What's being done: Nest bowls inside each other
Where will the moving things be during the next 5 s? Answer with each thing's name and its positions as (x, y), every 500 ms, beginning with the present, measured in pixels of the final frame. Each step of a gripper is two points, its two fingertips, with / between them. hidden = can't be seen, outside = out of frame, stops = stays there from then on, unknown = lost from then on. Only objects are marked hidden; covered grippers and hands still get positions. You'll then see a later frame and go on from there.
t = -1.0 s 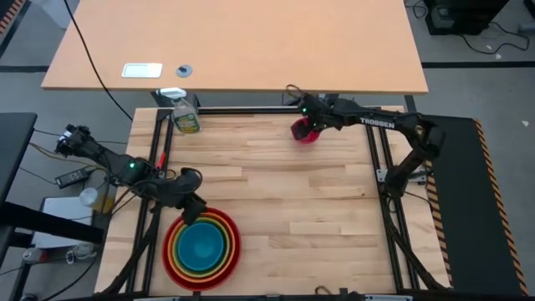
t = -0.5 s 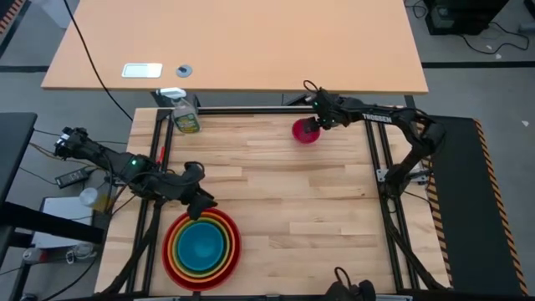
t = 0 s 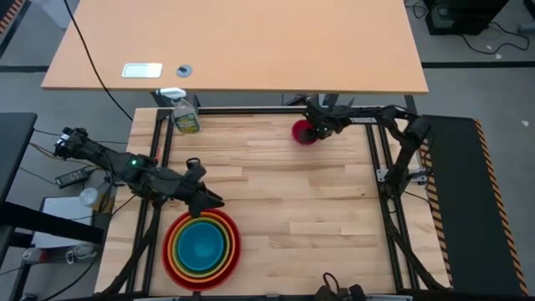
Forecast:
small pink bowl: (305, 132) (288, 150) (270, 166) (268, 180) (268, 184) (263, 192) (251, 204) (225, 222) (199, 240) (198, 242) (197, 244)
robot's left gripper: (222, 199)/(224, 204) (228, 180)/(232, 185) (248, 174)/(256, 180) (252, 178)/(262, 183) (259, 181)/(263, 183) (258, 183)/(261, 185) (256, 190)/(257, 191) (219, 220)/(219, 220) (197, 232)/(198, 232) (194, 237)/(196, 238) (190, 232)/(197, 241)
robot's right gripper: (309, 139)/(316, 137) (298, 146)/(298, 146) (277, 160)/(278, 159) (275, 174)/(276, 173) (274, 178)/(276, 177) (266, 188)/(274, 182) (276, 174)/(286, 166) (292, 171)/(301, 162) (280, 182)/(288, 173) (278, 189)/(286, 180) (279, 193)/(286, 184)

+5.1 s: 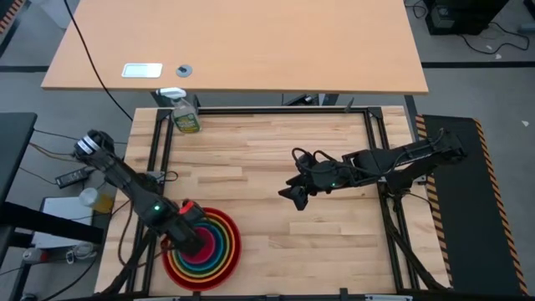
robot's left gripper: (189, 230)/(197, 240) (187, 223)/(191, 234) (201, 188)/(204, 195) (201, 154)/(202, 156) (196, 150)/(196, 150) (201, 155)/(201, 155) (210, 167)/(210, 167) (213, 174)/(213, 174) stops
robot's right gripper: (279, 193)/(286, 184) (279, 194)/(286, 184) (307, 172)/(313, 164) (329, 158)/(328, 153) (341, 152)/(340, 150) (334, 158)/(333, 157) (335, 153)/(334, 152) (333, 164)/(332, 163) (335, 193)/(333, 189) stops

